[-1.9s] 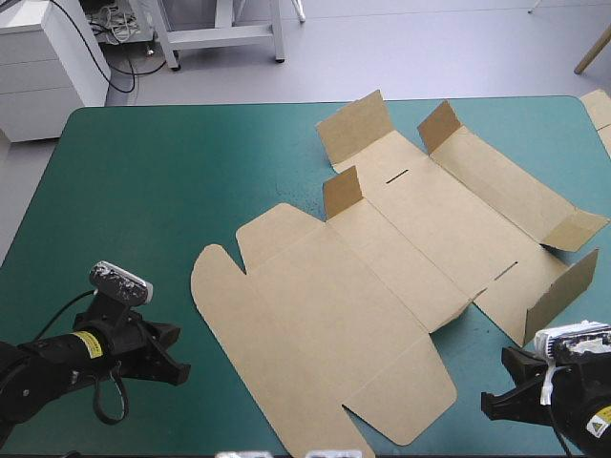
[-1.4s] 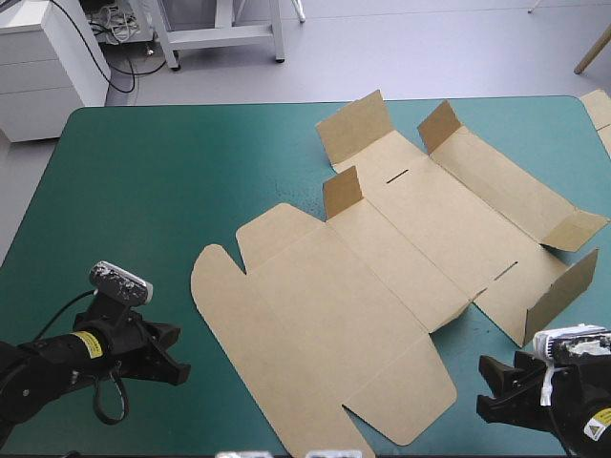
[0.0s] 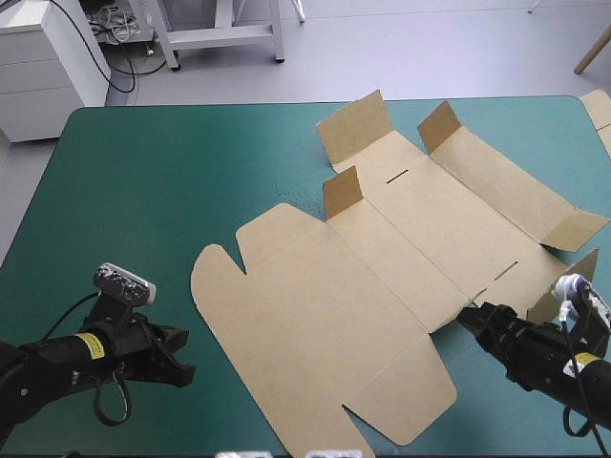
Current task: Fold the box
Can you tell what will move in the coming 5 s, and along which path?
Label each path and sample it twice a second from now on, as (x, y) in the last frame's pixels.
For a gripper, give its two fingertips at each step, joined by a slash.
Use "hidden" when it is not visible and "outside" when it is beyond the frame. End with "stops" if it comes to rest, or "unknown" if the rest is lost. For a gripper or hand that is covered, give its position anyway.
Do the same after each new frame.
brown cardboard box: (391, 271) (391, 271) (391, 271) (391, 271) (391, 271) (387, 266) (384, 264) (379, 267) (375, 269) (370, 272) (361, 276)
right gripper: (458, 317)/(482, 306) (456, 305)/(487, 306) (457, 294)/(487, 306) (449, 288)/(480, 303) (442, 289)/(469, 311) (446, 299)/(459, 310) (449, 302)/(456, 307) (457, 284)/(463, 287) (462, 263)/(468, 265) (450, 242)/(455, 243) (425, 225)/(431, 224)

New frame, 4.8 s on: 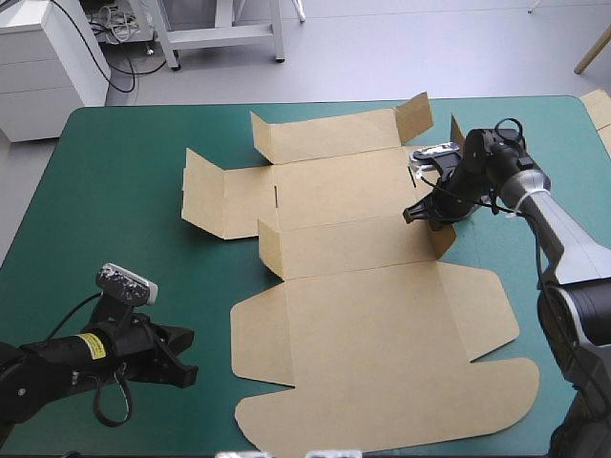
brown cardboard box: (365, 275) (353, 278) (347, 286) (337, 292) (333, 296) stops
left gripper: (193, 332)/(181, 366) (194, 332)/(181, 366) (194, 334)/(182, 368) (196, 335)/(185, 371) (198, 336)/(186, 372) (198, 336)/(186, 372) (199, 332)/(186, 370) (197, 326)/(185, 367) (189, 286)/(179, 322) (183, 269)/(176, 295) (158, 253)/(155, 267)
right gripper: (432, 227)/(438, 226) (409, 221)/(414, 219) (383, 209)/(386, 205) (346, 205)/(347, 200) (330, 208)/(330, 199) (327, 215)/(328, 198) (327, 202)/(333, 174) (372, 189)/(388, 164) (433, 196)/(447, 162) (462, 256)/(478, 225) (488, 312)/(501, 279)

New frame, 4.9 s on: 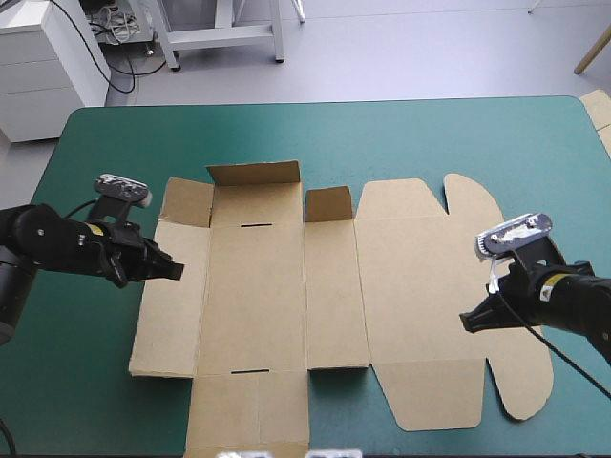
brown cardboard box: (334, 300) (334, 300) (334, 300) (334, 300) (334, 300) (334, 300) (334, 300) (335, 300) (336, 299) (329, 299) (322, 292)
left gripper: (170, 256)/(167, 273) (104, 242)/(102, 247) (79, 254)/(74, 259) (121, 286)/(96, 303) (151, 310)/(113, 335) (168, 312)/(132, 336) (190, 311)/(152, 336) (188, 322)/(168, 334) (184, 328)/(176, 333) (176, 317)/(172, 322) (178, 276)/(174, 281)
right gripper: (485, 306)/(502, 274) (500, 332)/(496, 299) (503, 329)/(499, 296) (503, 328)/(499, 295) (502, 327)/(498, 294) (501, 327)/(498, 294) (501, 327)/(497, 294) (501, 327)/(497, 294) (501, 327)/(497, 294) (501, 326)/(497, 292) (506, 323)/(502, 287)

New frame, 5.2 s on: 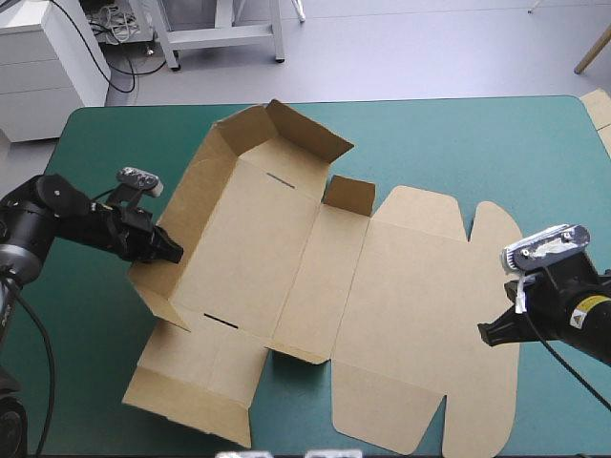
brown cardboard box: (320, 288) (329, 296) (338, 304) (347, 312) (343, 320) (338, 323) stops
left gripper: (182, 253)/(179, 259) (211, 236)/(208, 242) (239, 220)/(238, 226) (268, 203)/(268, 209) (280, 217)/(278, 224) (286, 223)/(283, 230) stops
right gripper: (510, 322)/(505, 284) (517, 326)/(512, 285) (524, 330)/(519, 285) (531, 334)/(526, 285) (531, 332)/(526, 283) (527, 311)/(532, 278) (510, 253)/(527, 261) (475, 179)/(484, 213) (446, 116)/(453, 150) (441, 104)/(442, 138) (438, 135)/(434, 165)

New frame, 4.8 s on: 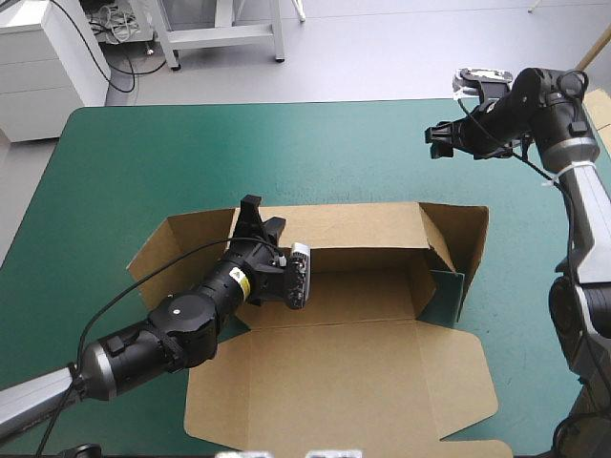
brown cardboard box: (334, 322) (334, 322) (333, 323) (330, 323) (329, 323) (329, 323) (330, 323) (327, 323) (320, 324) (319, 324) (338, 321)
left gripper: (284, 221)/(282, 229) (284, 221)/(282, 229) (284, 221)/(282, 229) (284, 221)/(282, 229) (284, 221)/(282, 229) (284, 220)/(282, 227) (284, 219)/(282, 227) (283, 219)/(281, 227) (281, 219)/(278, 226) (278, 219)/(275, 227) (304, 219)/(299, 254)
right gripper: (436, 126)/(432, 156) (440, 155)/(437, 184) (447, 186)/(444, 211) (444, 215)/(452, 246) (442, 256)/(455, 287) (440, 268)/(455, 300) (420, 282)/(438, 307) (402, 289)/(424, 297) (401, 277)/(419, 269) (405, 273)/(414, 268) (422, 265)/(428, 262)

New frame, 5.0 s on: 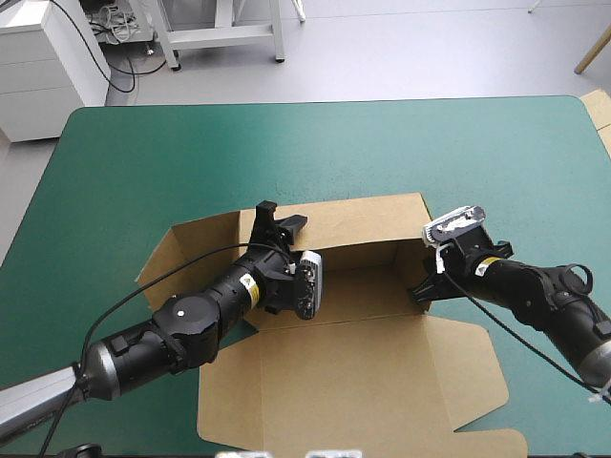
brown cardboard box: (339, 321) (349, 318) (349, 318) (349, 318) (349, 318) (349, 318) (347, 315) (355, 310) stops
left gripper: (305, 219)/(301, 256) (328, 222)/(328, 265) (340, 256)/(343, 295) (292, 265)/(290, 305) (196, 224)/(179, 261) (135, 213)/(120, 248) (122, 234)/(113, 267) (104, 223)/(96, 256) stops
right gripper: (423, 264)/(429, 261) (435, 253)/(441, 250) (435, 253)/(441, 250) (435, 253)/(441, 250) (435, 253)/(441, 250) (436, 253)/(442, 250) (440, 250)/(446, 248) (425, 215)/(431, 212) (413, 193)/(411, 173) (413, 175)/(405, 145) (420, 169)/(409, 136)

